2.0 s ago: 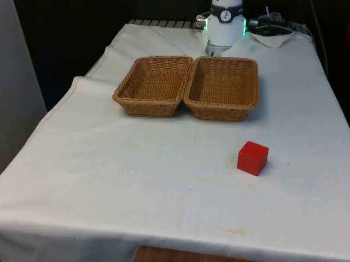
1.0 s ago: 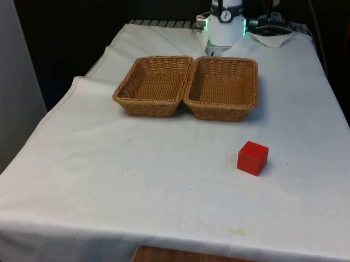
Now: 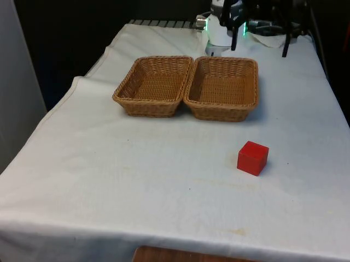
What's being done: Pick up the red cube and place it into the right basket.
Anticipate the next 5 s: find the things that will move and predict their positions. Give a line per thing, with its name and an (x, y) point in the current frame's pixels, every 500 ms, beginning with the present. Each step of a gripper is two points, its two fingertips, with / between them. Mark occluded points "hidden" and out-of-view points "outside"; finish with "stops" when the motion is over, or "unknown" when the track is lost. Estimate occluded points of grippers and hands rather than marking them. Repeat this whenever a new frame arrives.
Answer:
red cube: (253, 158) (253, 158) (253, 158) (253, 158) (253, 158) (253, 158) (253, 158) (255, 149) (257, 138) (260, 127) (262, 99)
robot gripper: (233, 50)/(284, 56) (243, 63)/(296, 71) (244, 87)/(295, 95) (244, 111)/(292, 121) (243, 133)/(289, 143) (241, 144)/(285, 155) (238, 154)/(281, 165) (240, 149)/(278, 159) (243, 140)/(275, 148) (246, 132)/(272, 138) (248, 105)/(276, 110)

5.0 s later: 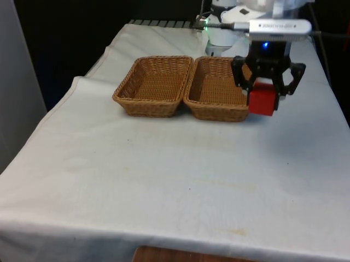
red cube: (262, 99) (258, 87) (244, 80) (230, 73) (215, 73) (197, 72) (178, 70) (164, 70) (157, 78) (157, 83) (160, 87)
robot gripper: (248, 105)/(276, 110) (244, 93)/(271, 97) (231, 86)/(257, 90) (218, 79)/(242, 83) (204, 78)/(226, 82) (187, 75)/(208, 80) (169, 73)/(189, 78) (155, 72)/(173, 78) (149, 79)/(166, 85) (147, 83)/(167, 89) (143, 79)/(173, 85)

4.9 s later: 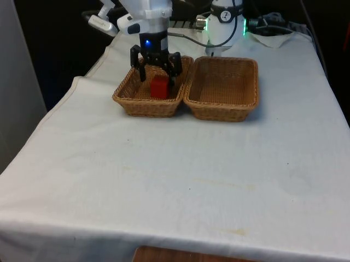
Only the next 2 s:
robot gripper: (143, 81)/(172, 88) (144, 70)/(174, 75) (148, 58)/(180, 61) (157, 48)/(191, 49) (166, 44)/(202, 44)

